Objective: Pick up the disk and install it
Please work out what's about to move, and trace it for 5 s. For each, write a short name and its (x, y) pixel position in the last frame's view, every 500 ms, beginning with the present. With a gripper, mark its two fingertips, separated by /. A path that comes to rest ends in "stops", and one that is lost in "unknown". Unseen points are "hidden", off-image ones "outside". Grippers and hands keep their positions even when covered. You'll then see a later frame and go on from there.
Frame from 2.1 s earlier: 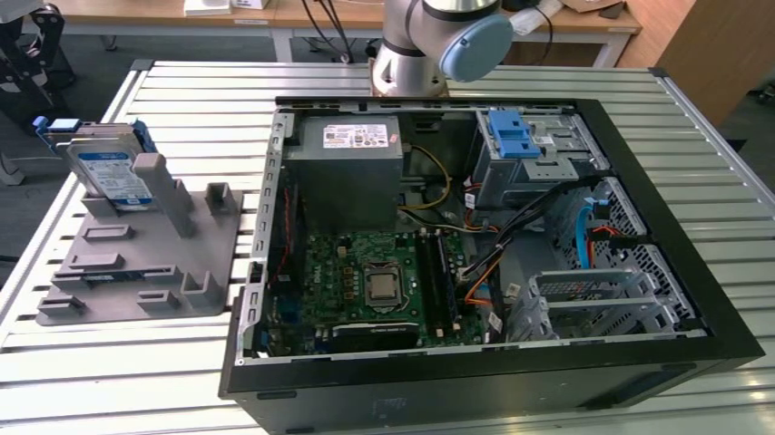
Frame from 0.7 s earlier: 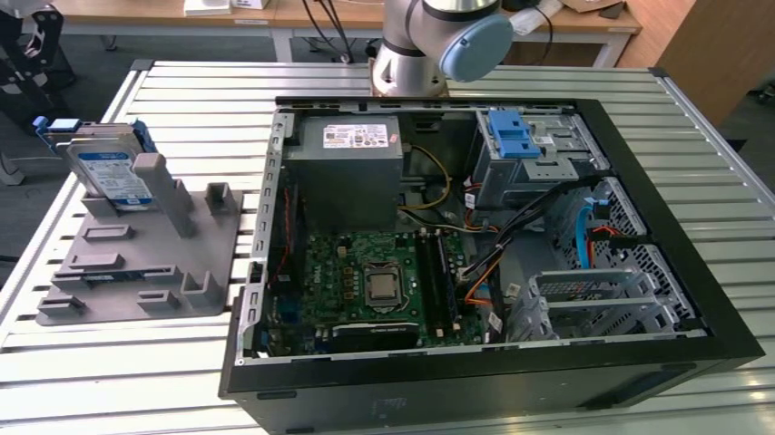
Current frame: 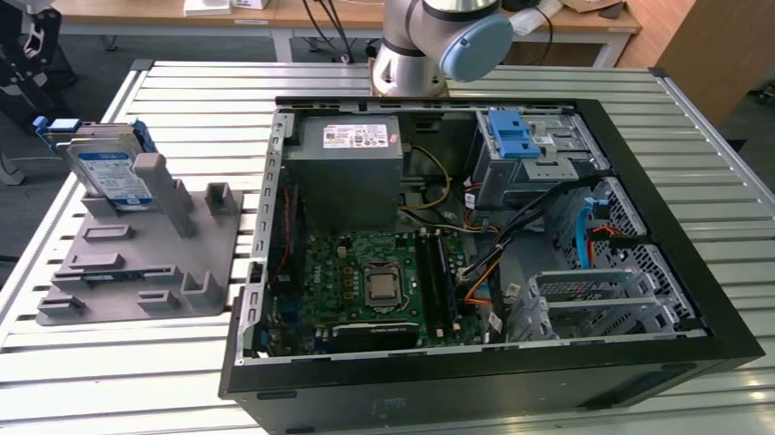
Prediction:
black robot gripper: (44, 111)/(59, 85) (41, 112)/(57, 85) (38, 112)/(55, 84) (37, 113)/(54, 84) (36, 113)/(52, 84) (35, 114)/(51, 83) (34, 114)/(49, 83) stops

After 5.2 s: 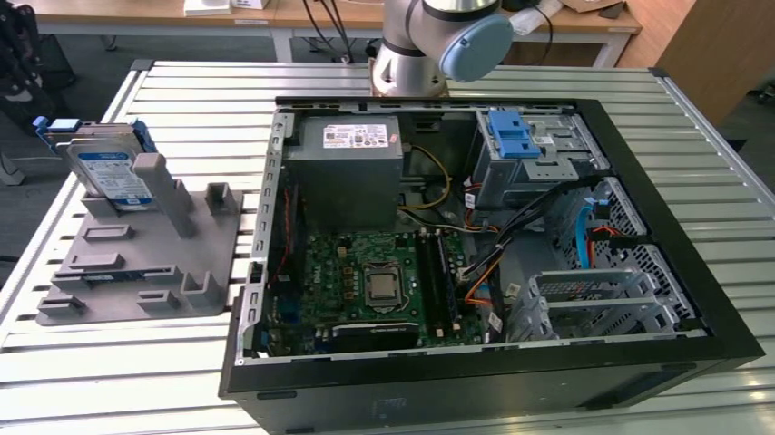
black robot gripper: (29, 118)/(44, 85) (29, 120)/(43, 86) (29, 121)/(42, 87) (30, 123)/(43, 89) (32, 126)/(45, 92) (34, 129)/(48, 95) (37, 132)/(50, 98) (39, 134)/(52, 101) (40, 136)/(54, 103) stops

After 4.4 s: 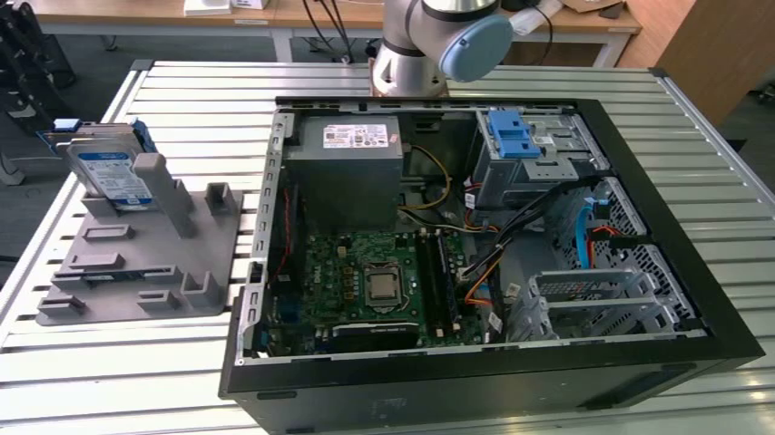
black robot gripper: (41, 137)/(54, 104) (43, 139)/(56, 107) (47, 140)/(60, 110) (50, 142)/(63, 111) (51, 142)/(64, 112) (53, 144)/(66, 114) (56, 146)/(69, 116) (59, 148)/(72, 119) (62, 150)/(74, 121) (63, 152)/(75, 124) (65, 154)/(77, 126)

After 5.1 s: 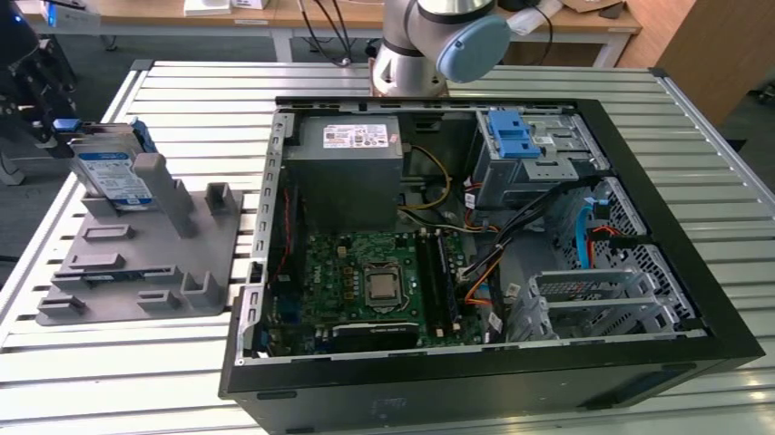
black robot gripper: (65, 155)/(77, 127) (66, 156)/(78, 128) (67, 157)/(79, 129) (68, 157)/(80, 129) (69, 158)/(81, 130) (71, 161)/(84, 133) (70, 160)/(82, 132) (70, 159)/(80, 135) (74, 157)/(79, 143) stops

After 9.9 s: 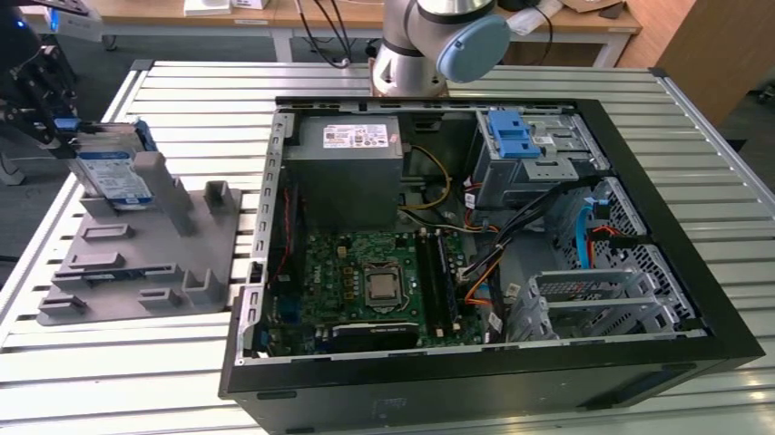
hard disk in blue caddy: (107, 163) (105, 165) (104, 166) (104, 166) (104, 166) (103, 163) (101, 160) (100, 158) (99, 156) stops

